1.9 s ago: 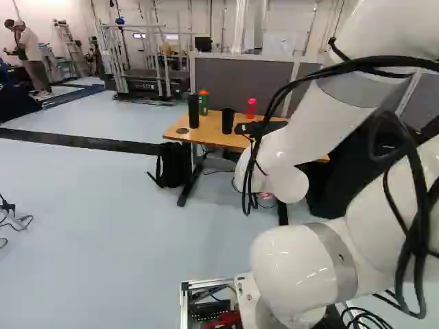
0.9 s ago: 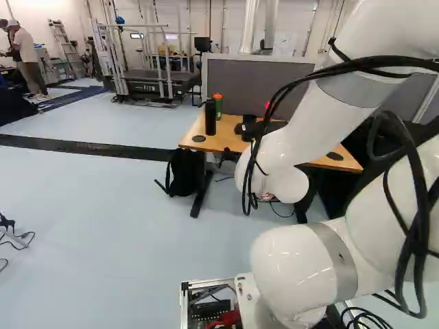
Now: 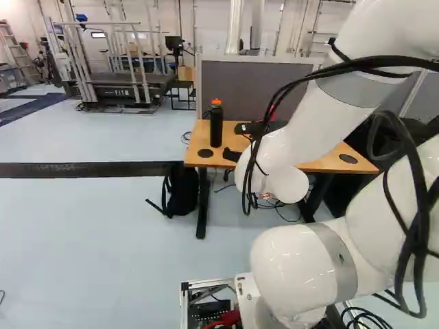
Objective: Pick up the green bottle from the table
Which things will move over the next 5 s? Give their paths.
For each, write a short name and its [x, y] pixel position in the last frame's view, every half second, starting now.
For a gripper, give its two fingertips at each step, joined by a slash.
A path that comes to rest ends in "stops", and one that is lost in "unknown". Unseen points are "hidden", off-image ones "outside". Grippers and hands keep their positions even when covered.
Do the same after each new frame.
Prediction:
green bottle with orange cap: [216, 113] [214, 117] [216, 120] [224, 121] [232, 122] stops
robot's right gripper: [225, 148]/[255, 147] [225, 148]/[255, 147] [225, 148]/[255, 147] [224, 148]/[253, 146] [223, 147]/[253, 146] [223, 138]/[253, 137] [222, 126]/[252, 125] [222, 117]/[252, 117] [222, 107]/[252, 107] [222, 100]/[252, 100] [225, 97]/[254, 97]

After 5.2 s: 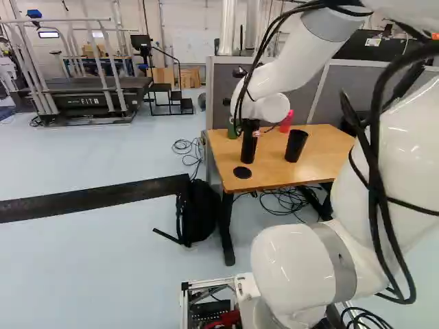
robot's right gripper: [226, 100]/[254, 101] [227, 107]/[253, 108] [225, 113]/[250, 114] [224, 116]/[248, 117] [224, 110]/[249, 110] [225, 104]/[249, 105] [224, 102]/[248, 102] [223, 102]/[247, 103] [222, 108]/[245, 108] [221, 114]/[243, 115] [220, 118]/[241, 118]

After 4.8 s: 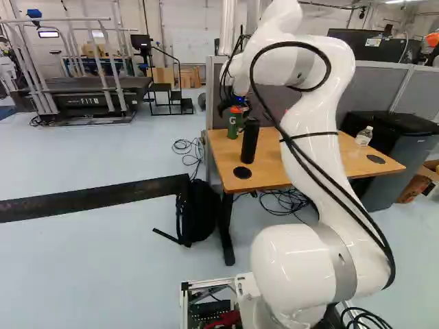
green bottle with orange cap: [234, 123] [234, 123] [233, 122] [232, 119] [232, 112] [233, 105] [235, 97] [237, 90] [239, 84] stops
robot's right gripper: [220, 116]/[242, 116] [220, 118]/[240, 118] [229, 120]/[230, 120] [229, 115]/[230, 115] [229, 108]/[230, 108] [229, 101]/[230, 101] [231, 92]/[232, 92] [234, 81]/[235, 81] [236, 75]/[238, 75] [239, 72]/[240, 73] [240, 73]/[241, 73]

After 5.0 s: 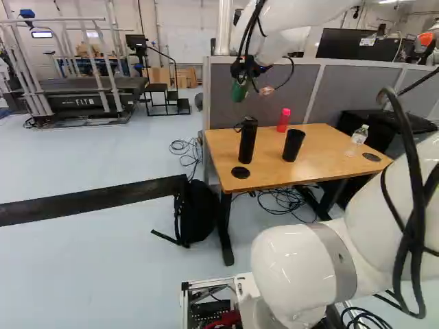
green bottle with orange cap: [241, 84] [241, 84] [241, 84] [241, 84] [241, 84] [241, 84] [241, 85] [241, 89] [240, 94] [240, 101] [240, 119]
robot's right gripper: [240, 73]/[241, 73] [240, 73]/[241, 73] [240, 73]/[241, 73] [240, 73]/[241, 73] [240, 73]/[241, 73] [240, 73]/[241, 73] [240, 73]/[241, 73] [240, 74]/[241, 74] [239, 79]/[240, 79] [238, 91]/[239, 91] [237, 108]/[238, 108]

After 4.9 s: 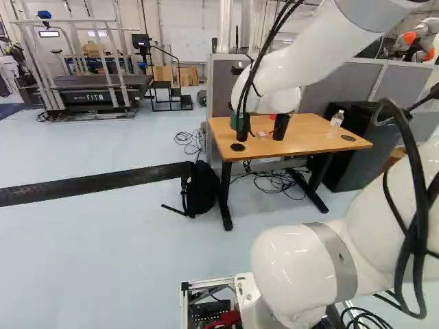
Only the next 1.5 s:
green bottle with orange cap: [239, 114] [242, 136] [245, 151] [246, 161]
robot's right gripper: [237, 105]/[238, 105] [237, 123]/[238, 123] [238, 137]/[239, 136] [238, 144]/[239, 144]

